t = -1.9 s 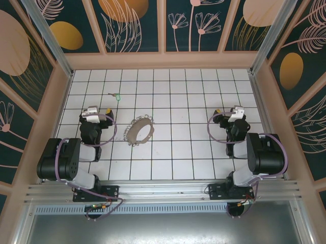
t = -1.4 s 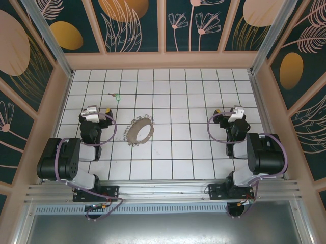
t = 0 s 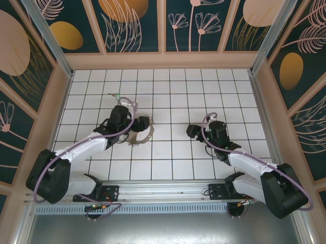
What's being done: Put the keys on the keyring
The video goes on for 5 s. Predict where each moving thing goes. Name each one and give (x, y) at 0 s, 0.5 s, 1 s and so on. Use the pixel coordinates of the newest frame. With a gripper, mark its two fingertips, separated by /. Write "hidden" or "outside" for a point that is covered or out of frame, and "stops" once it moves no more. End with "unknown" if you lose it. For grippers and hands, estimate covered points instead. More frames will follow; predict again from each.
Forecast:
oval metal keyring holder with small rings: (139, 131) (139, 131) (139, 131) (139, 131) (139, 131) (139, 131) (139, 131) (139, 131) (139, 131) (142, 127) (151, 118)
robot's left gripper: (136, 118)/(147, 119) (154, 119)/(162, 122) (153, 122)/(159, 125) (152, 122)/(157, 125) (151, 123)/(156, 125) (152, 122)/(155, 124) (152, 122)/(156, 124) (151, 121)/(154, 123) (151, 121)/(153, 123) (153, 122)/(153, 122) (157, 112)/(157, 112)
robot's right gripper: (189, 127)/(201, 131) (188, 132)/(200, 136) (184, 133)/(196, 137) (180, 130)/(192, 135) (180, 131)/(192, 135) (180, 132)/(192, 136) (180, 132)/(192, 136) (179, 132)/(192, 136) (179, 132)/(191, 136) (179, 132)/(191, 136) (177, 121)/(189, 124)

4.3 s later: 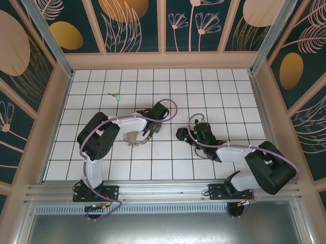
oval metal keyring holder with small rings: (139, 131) (147, 122) (156, 113) (161, 114) (165, 117) (160, 120) (148, 125) (148, 129) (150, 132) stops
robot's left gripper: (151, 122)/(153, 123) (154, 119)/(154, 119) (163, 103)/(163, 103) (173, 106)/(173, 106) (173, 108)/(173, 108) (157, 105)/(157, 105) (154, 116)/(154, 116) (164, 130)/(165, 130) (164, 123)/(171, 127) (163, 133)/(167, 135) (164, 134)/(168, 135)
robot's right gripper: (179, 132)/(191, 136) (178, 128)/(190, 132) (187, 112)/(196, 113) (186, 111)/(190, 110) (184, 112)/(187, 111) (185, 116)/(189, 116) (186, 120)/(190, 120) (187, 122)/(191, 122) stops

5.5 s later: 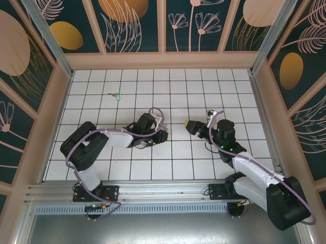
oval metal keyring holder with small rings: (151, 134) (151, 134) (151, 134) (151, 134) (151, 134) (153, 133) (157, 130) (178, 130) (176, 127) stops
robot's left gripper: (162, 134)/(167, 136) (164, 133)/(167, 134) (161, 132)/(165, 134) (163, 131)/(166, 132) (163, 131)/(166, 132) (164, 132)/(164, 132) (166, 124)/(166, 124) (170, 119)/(170, 119) (174, 117)/(174, 117) (175, 118)/(175, 118) (177, 116)/(177, 116)
robot's right gripper: (186, 122)/(193, 123) (186, 123)/(193, 124) (186, 122)/(194, 124) (186, 123)/(194, 124) (187, 123)/(194, 124) (187, 123)/(194, 124) (186, 119)/(192, 120) (183, 112)/(186, 111) (179, 114)/(181, 112) stops

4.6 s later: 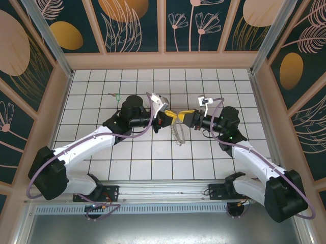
oval metal keyring holder with small rings: (177, 128) (179, 127) (179, 127) (178, 127) (179, 121) (181, 115) (179, 111) (176, 109) stops
robot's left gripper: (176, 117)/(176, 117) (177, 116)/(177, 116) (179, 116)/(179, 116) (180, 115)/(180, 115) (173, 103)/(178, 110) (167, 93)/(172, 97) (173, 93)/(175, 96) (175, 93)/(176, 96) (175, 93)/(177, 95) (177, 92)/(177, 92) (178, 92)/(178, 92)
robot's right gripper: (179, 115)/(180, 113) (179, 115)/(180, 114) (180, 115)/(180, 114) (181, 113)/(181, 113) (182, 109)/(182, 109) (185, 100)/(185, 100) (185, 94)/(185, 94) (181, 93)/(181, 93) stops

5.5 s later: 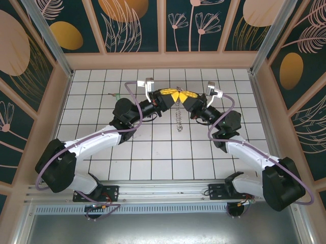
oval metal keyring holder with small rings: (179, 109) (176, 109) (175, 109) (175, 114) (170, 118) (170, 120) (174, 113) (179, 103) (178, 96) (176, 105) (177, 108)
robot's left gripper: (177, 92)/(178, 93) (178, 92)/(178, 93) (178, 93)/(178, 93) (174, 97)/(174, 97) (168, 101)/(168, 101) (170, 106)/(170, 106) (176, 90)/(176, 90) (178, 81)/(178, 81) (179, 80)/(179, 80) (179, 90)/(179, 90) (178, 95)/(178, 95)
robot's right gripper: (181, 93)/(181, 93) (180, 93)/(180, 93) (180, 93)/(180, 93) (190, 92)/(192, 88) (193, 98)/(196, 95) (191, 98)/(194, 97) (194, 96)/(198, 96) (196, 88)/(200, 86) (197, 85)/(199, 83) (192, 90)/(193, 87) (187, 95)/(188, 93)

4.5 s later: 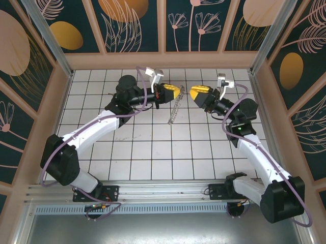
oval metal keyring holder with small rings: (176, 105) (177, 108) (178, 111) (178, 113) (179, 111) (178, 108) (181, 102) (179, 101) (178, 99) stops
robot's left gripper: (179, 90)/(179, 90) (178, 96)/(178, 96) (179, 96)/(179, 96) (179, 96)/(179, 96) (179, 96)/(179, 96) (177, 89)/(179, 92) (165, 80)/(169, 84) (169, 79)/(170, 82) (171, 80)/(172, 83) (174, 82)/(175, 84) (176, 80)/(176, 81)
robot's right gripper: (191, 90)/(192, 88) (187, 95)/(187, 93) (184, 96)/(185, 94) (184, 96)/(184, 95) (181, 97)/(181, 96) (182, 94)/(182, 94) (187, 87)/(187, 87) (185, 84)/(185, 84) (181, 82)/(181, 82) stops

